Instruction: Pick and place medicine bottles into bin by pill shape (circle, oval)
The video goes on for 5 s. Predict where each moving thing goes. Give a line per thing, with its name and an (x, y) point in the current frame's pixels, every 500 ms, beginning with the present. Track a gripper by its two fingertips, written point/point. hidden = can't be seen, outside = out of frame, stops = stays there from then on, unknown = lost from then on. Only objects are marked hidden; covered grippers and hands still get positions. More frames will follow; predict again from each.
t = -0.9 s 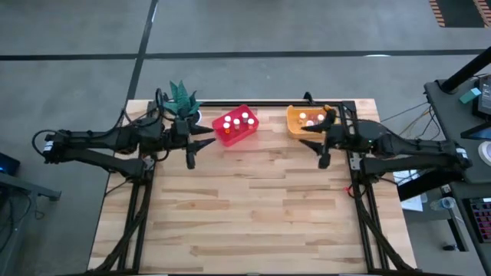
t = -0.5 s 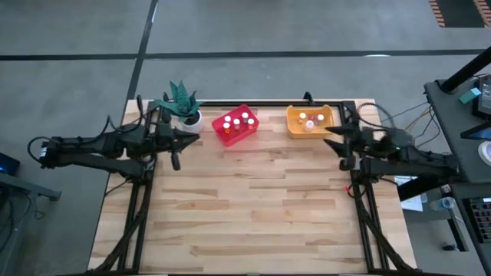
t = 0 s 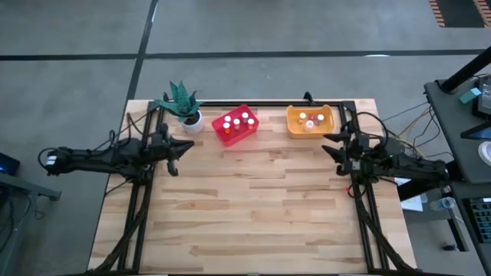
robot's left gripper: (196, 143)/(196, 144) (195, 150)/(195, 150) (195, 150)/(195, 151) (197, 152)/(197, 153) (198, 154)/(198, 154) stops
robot's right gripper: (317, 147)/(319, 138) (310, 151)/(311, 143) stops

